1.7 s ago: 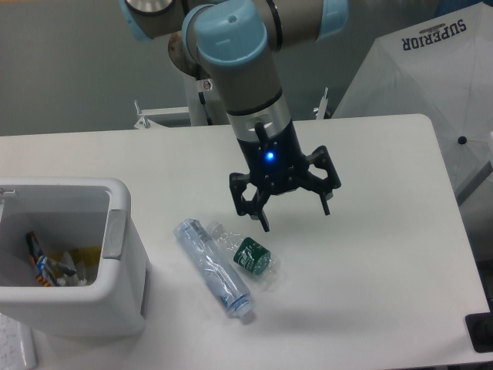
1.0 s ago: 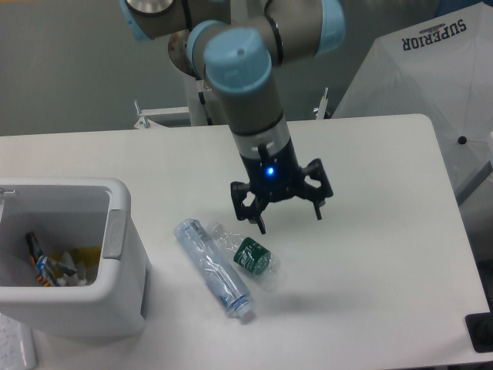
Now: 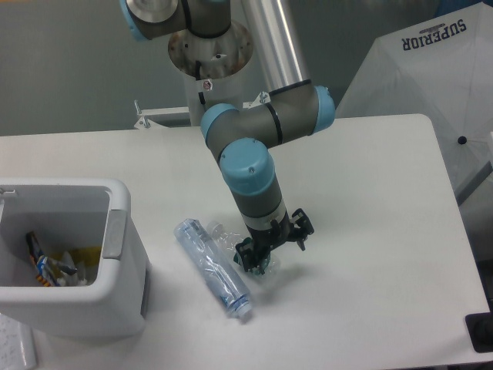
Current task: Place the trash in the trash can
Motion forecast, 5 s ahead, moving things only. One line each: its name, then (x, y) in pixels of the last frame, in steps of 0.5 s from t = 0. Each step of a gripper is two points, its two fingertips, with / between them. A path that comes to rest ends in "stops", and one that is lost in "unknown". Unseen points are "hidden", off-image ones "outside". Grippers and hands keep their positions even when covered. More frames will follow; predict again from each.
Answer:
clear bottle with green label: (246, 254) (246, 254) (246, 254) (248, 252) (254, 250) (271, 255) (273, 247) (199, 224) (78, 230) (69, 252) (85, 261)
gripper: (302, 250)/(265, 272) (295, 251)/(260, 275) (287, 254)/(252, 278) (284, 255)/(255, 275) (279, 260)/(260, 273) (306, 267)/(284, 282) (323, 264)/(290, 278) (246, 232)/(202, 241) (92, 246)/(43, 246) (55, 262)/outside (84, 243)/(10, 243)

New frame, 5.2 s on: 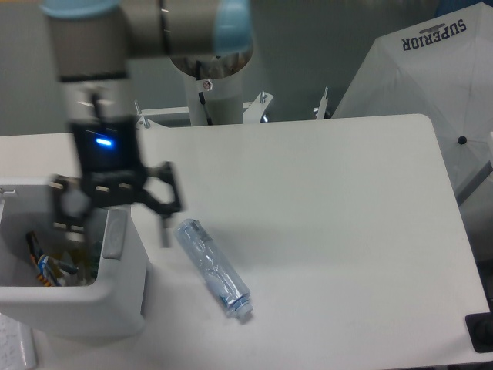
bluish clear plastic bottle: (213, 268) (213, 268) (213, 268) (213, 268) (213, 268) (213, 268) (216, 267) (226, 271) (237, 276) (249, 279) (229, 245)
gripper: (158, 244)/(86, 255) (254, 250)/(203, 272) (264, 264)/(222, 285) (263, 280)/(223, 300) (261, 285)/(223, 305) (259, 286)/(222, 305) (252, 290)/(222, 304) (250, 290)/(224, 302) (249, 292)/(227, 303) (295, 311)/(269, 329) (307, 259)/(270, 278)

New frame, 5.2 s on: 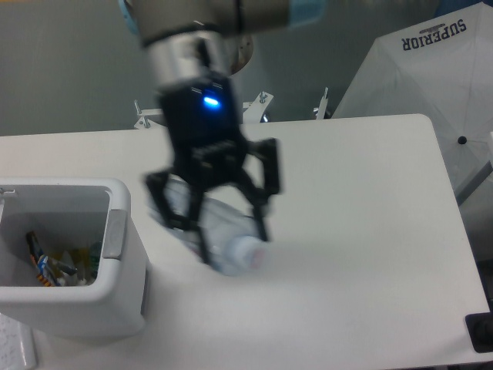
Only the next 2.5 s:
bluish clear plastic bottle: (208, 225) (78, 220) (77, 232) (76, 243) (79, 251) (88, 252)
gripper: (261, 240)/(217, 257) (104, 244)/(52, 252) (57, 268)/(10, 272) (54, 277)/(7, 280) (69, 269)/outside (176, 247)/(115, 265)

